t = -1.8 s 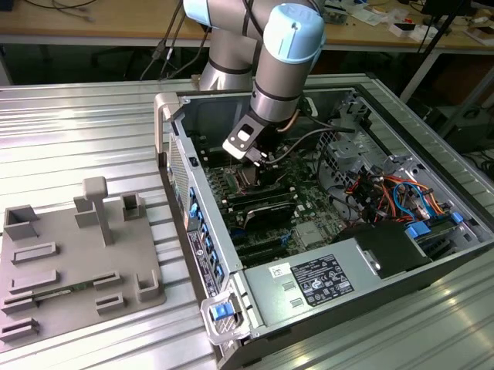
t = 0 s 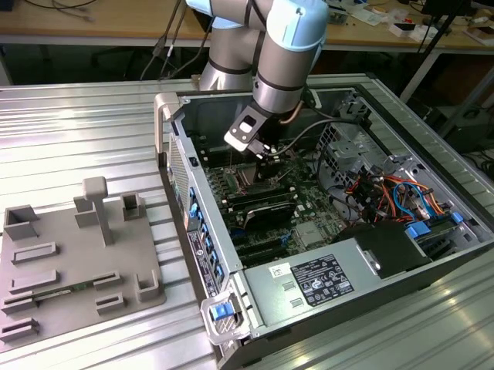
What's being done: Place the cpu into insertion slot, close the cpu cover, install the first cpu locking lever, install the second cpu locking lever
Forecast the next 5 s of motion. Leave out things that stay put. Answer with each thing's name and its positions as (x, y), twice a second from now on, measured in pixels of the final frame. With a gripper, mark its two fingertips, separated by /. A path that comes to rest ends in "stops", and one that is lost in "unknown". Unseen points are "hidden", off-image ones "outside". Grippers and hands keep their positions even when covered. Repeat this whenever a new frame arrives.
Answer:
gripper: (259, 180)/(250, 160) (257, 172)/(253, 164) (256, 166)/(256, 165) (256, 165)/(256, 165) (256, 165)/(256, 165) (256, 165)/(256, 164) (257, 163)/(256, 163) (257, 162)/(257, 162) stops

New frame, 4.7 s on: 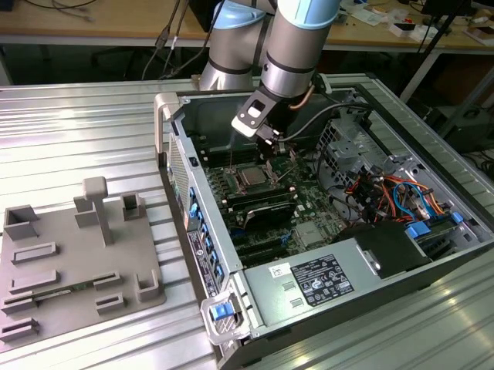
gripper: (260, 161)/(260, 161) (261, 161)/(261, 160) (261, 158)/(261, 158) (263, 158)/(263, 158) (267, 158)/(267, 157) (268, 158)/(268, 157) (269, 156)/(269, 156) (270, 154)/(270, 154) (273, 154)/(273, 154) (278, 153)/(278, 153) (280, 152)/(280, 152)

